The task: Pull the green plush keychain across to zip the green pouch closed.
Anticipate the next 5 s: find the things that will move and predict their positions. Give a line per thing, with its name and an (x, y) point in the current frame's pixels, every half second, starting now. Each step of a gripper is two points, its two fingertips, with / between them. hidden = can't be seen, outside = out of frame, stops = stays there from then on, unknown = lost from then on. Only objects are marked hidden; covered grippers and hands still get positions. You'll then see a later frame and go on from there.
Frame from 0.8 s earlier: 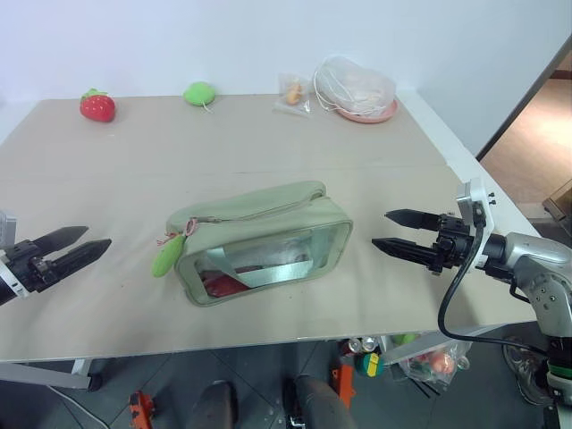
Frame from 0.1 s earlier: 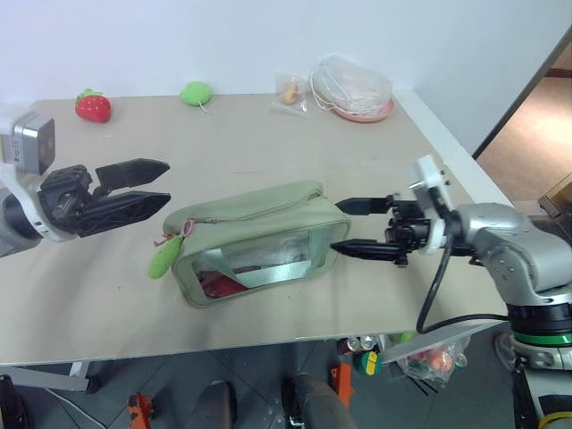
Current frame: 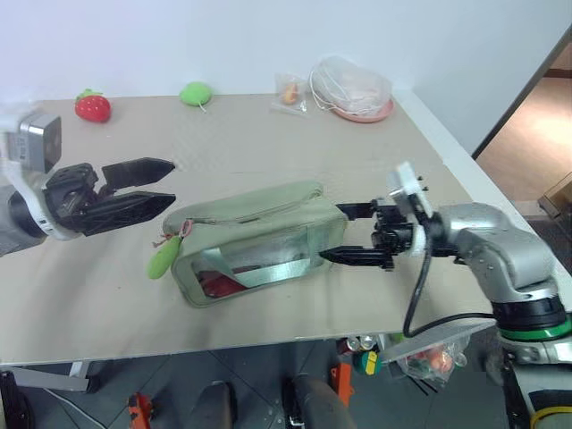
green pouch with clear window: (256, 243) (259, 224) (262, 205) (262, 197) (250, 202) (240, 220) stops
green plush keychain: (164, 256) (170, 224) (175, 192) (178, 176) (160, 183) (150, 209) (149, 217) (149, 214) (186, 175) (217, 184) (215, 192)
left gripper: (175, 165)/(176, 198) (171, 162)/(171, 193) (168, 159)/(166, 189) (145, 147)/(142, 171) (110, 145)/(106, 156) (128, 181)/(130, 199) (141, 206)/(146, 222) (146, 219)/(156, 226) (181, 174)/(189, 178) (214, 192)/(221, 207) (148, 196)/(150, 206)
right gripper: (325, 208)/(318, 254) (323, 200)/(316, 228) (320, 191)/(314, 202) (318, 187)/(313, 191) (312, 187)/(306, 190) (304, 212)/(298, 215) (302, 220)/(296, 224) stops

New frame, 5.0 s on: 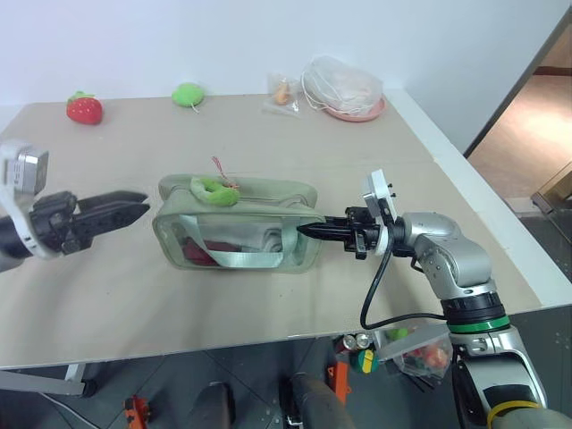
green pouch with clear window: (239, 223) (239, 223) (239, 223) (243, 224) (247, 224) (251, 224) stops
green plush keychain: (215, 192) (215, 192) (215, 192) (220, 191) (224, 192) (228, 194) (230, 194) (229, 192) (294, 170) hidden hidden
left gripper: (148, 196)/(150, 206) (157, 213)/(162, 225) (158, 215)/(166, 222) (164, 218)/(173, 222) (168, 219)/(177, 222) (172, 220)/(181, 223) (173, 221)/(182, 224) (174, 222)/(182, 225) (175, 221)/(184, 224) (170, 214)/(180, 220) (164, 207)/(176, 215)
right gripper: (302, 223)/(296, 228) (302, 224)/(296, 229) (302, 224)/(296, 229) (304, 222)/(299, 225) (278, 198)/(274, 218) (252, 175)/(249, 210) (236, 173)/(233, 214) (240, 186)/(234, 198) (314, 155)/(309, 164) (337, 169)/(328, 185) (360, 183)/(346, 205)

